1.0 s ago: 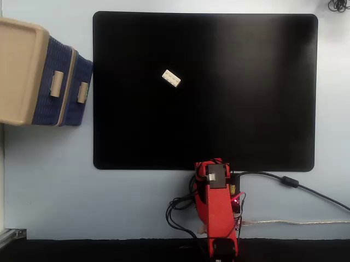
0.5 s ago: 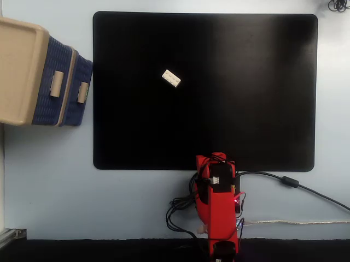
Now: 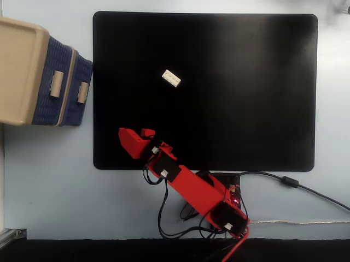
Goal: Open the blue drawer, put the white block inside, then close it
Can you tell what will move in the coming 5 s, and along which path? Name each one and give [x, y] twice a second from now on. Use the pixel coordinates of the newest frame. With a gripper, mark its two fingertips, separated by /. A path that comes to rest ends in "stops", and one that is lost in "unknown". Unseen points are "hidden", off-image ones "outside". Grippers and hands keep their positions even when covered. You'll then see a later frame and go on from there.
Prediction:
white toy block: [171, 78] [171, 78] [171, 78] [171, 78] [171, 78] [171, 78] [171, 78] [157, 81] [121, 90] [91, 95] [83, 87]
blue drawer with beige handle: [68, 87] [68, 87] [68, 87] [68, 87] [86, 92] stops
red robot gripper: [120, 129]/[142, 130] [89, 98]/[102, 98] [79, 91]/[92, 90] [77, 87]/[87, 88] [118, 106]/[121, 106] [136, 98]/[145, 95] [163, 90]/[176, 83] [150, 86]/[159, 80] [111, 91]/[124, 91] [78, 93]/[95, 98] [70, 86]/[87, 91]

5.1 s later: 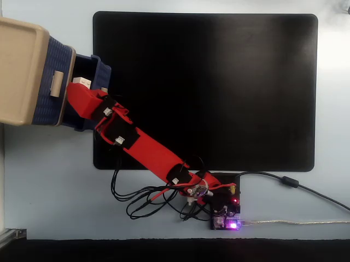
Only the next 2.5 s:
white toy block: [81, 86] [73, 93] [73, 93] hidden hidden hidden
blue drawer with beige handle: [86, 92] [86, 92] [86, 92] [71, 88] [66, 87] [66, 87]
red robot gripper: [68, 85]/[86, 90] [100, 84]/[126, 93] [101, 97]/[117, 97] [97, 92]/[114, 93] [178, 94]/[194, 96] [205, 156]/[213, 156]

